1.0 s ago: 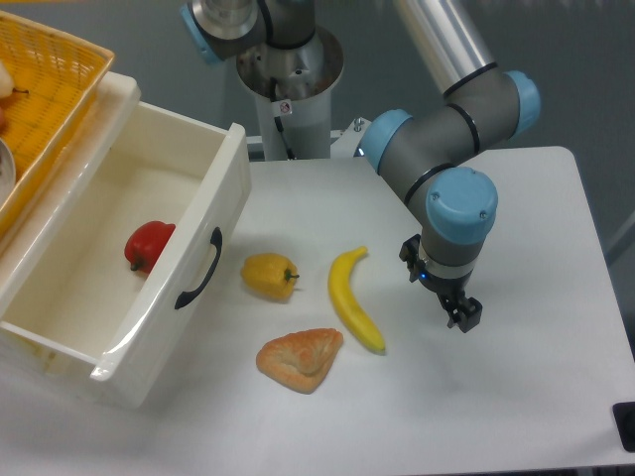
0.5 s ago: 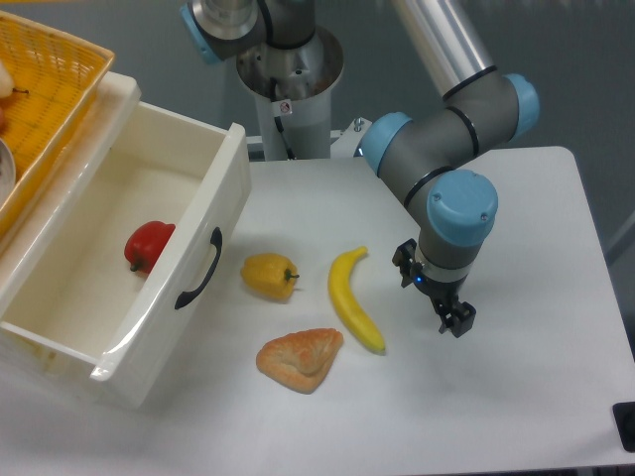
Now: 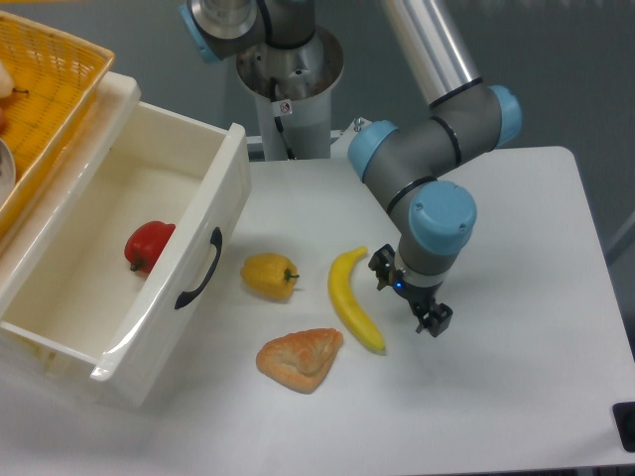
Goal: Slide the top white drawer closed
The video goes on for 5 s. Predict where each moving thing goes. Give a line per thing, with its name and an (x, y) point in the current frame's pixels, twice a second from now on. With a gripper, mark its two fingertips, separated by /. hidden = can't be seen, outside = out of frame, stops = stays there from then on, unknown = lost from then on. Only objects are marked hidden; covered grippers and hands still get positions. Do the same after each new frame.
top white drawer: (127, 248) (127, 248) (127, 248) (127, 248) (127, 248) (127, 248) (127, 248) (122, 247) (116, 245) (107, 242) (95, 237)
red bell pepper: (150, 246) (150, 246) (150, 246) (150, 246) (150, 246) (150, 246) (150, 246) (144, 245) (139, 243) (130, 240) (117, 234)
gripper: (420, 325)/(384, 287) (363, 329)/(342, 311) (315, 323)/(308, 318) (273, 297)/(267, 293) (245, 276)/(239, 270) (240, 275)/(232, 269) (242, 268)/(234, 262) (226, 265)/(218, 259) (215, 263)/(207, 257) (207, 260)/(199, 254) (189, 256)/(182, 250)

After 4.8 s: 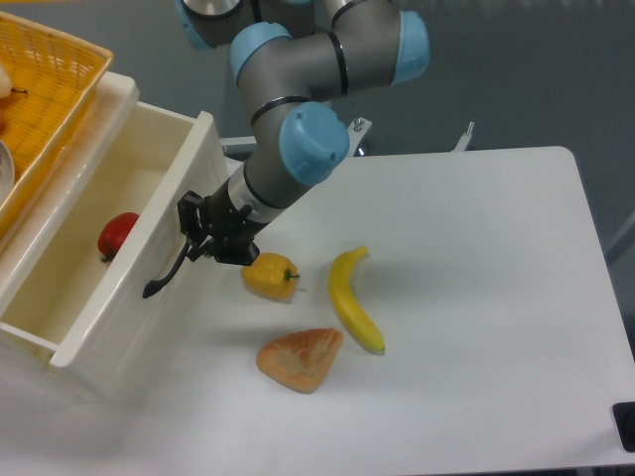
top white drawer: (99, 239) (87, 234) (76, 230) (64, 226) (52, 222) stops
red bell pepper: (122, 236) (108, 231) (95, 226) (82, 222) hidden hidden hidden hidden hidden hidden hidden
gripper: (195, 258)/(187, 251) (181, 251)/(174, 246) (169, 247)/(162, 241) (156, 243)/(149, 237) (137, 237)/(131, 231) (133, 236)/(127, 229) (144, 241)/(135, 232) (244, 276)/(221, 260) (429, 288)/(374, 260) (563, 261)/(503, 239) (588, 257)/(537, 231)

